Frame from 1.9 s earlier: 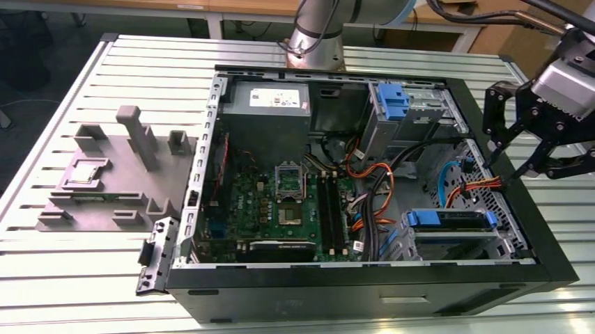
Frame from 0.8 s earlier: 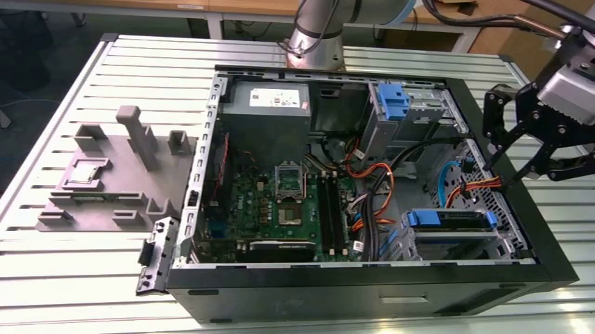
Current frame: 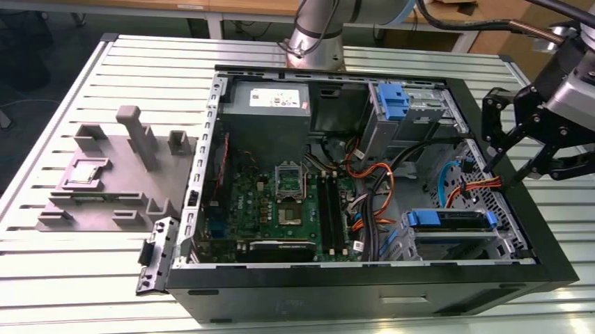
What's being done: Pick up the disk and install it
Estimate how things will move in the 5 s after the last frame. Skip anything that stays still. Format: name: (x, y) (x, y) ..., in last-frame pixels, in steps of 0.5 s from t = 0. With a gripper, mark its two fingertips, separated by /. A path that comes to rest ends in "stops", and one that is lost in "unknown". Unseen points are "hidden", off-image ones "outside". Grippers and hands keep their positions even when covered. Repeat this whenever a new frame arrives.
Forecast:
black two-finger robot gripper: (484, 171)/(509, 185) (484, 171)/(509, 185) (484, 172)/(509, 185) (485, 174)/(510, 186) (487, 176)/(512, 188) (487, 178)/(513, 189) (488, 180)/(513, 190) (488, 180)/(513, 190) (492, 182)/(510, 189) (495, 183)/(506, 188) (496, 184)/(504, 188)

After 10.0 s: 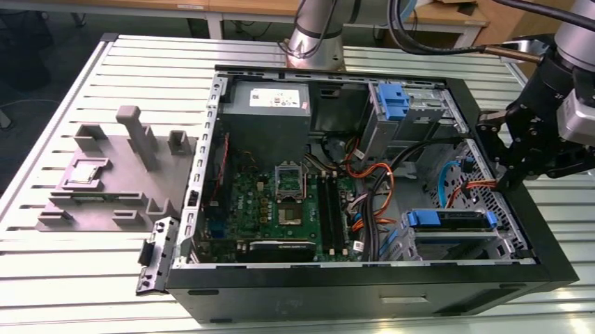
black SATA power connector with orange wires: (502, 185) (502, 185) (500, 184) (496, 184) (493, 185) (492, 186) (492, 187) (491, 188) stops
black two-finger robot gripper: (498, 186)/(504, 189) (498, 186)/(504, 189) (496, 186)/(502, 189) (491, 187)/(498, 189) (489, 187)/(495, 190) (487, 188)/(494, 191) (486, 189)/(493, 192) (485, 190)/(492, 194) stops

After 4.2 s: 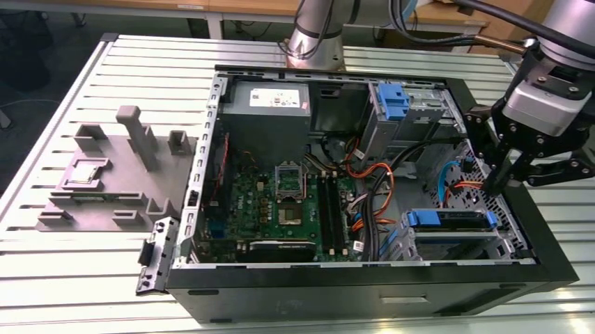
black SATA power connector with orange wires: (490, 188) (488, 189) (487, 190) (486, 191) (484, 192) (482, 193) (480, 193) (479, 194) (477, 194) stops
black two-finger robot gripper: (484, 191)/(491, 195) (483, 192)/(489, 196) (481, 193)/(488, 197) (480, 193)/(486, 198) (478, 194)/(485, 199) (476, 194)/(483, 199) (475, 195)/(481, 200) (473, 196)/(479, 200) (471, 196)/(477, 200) stops

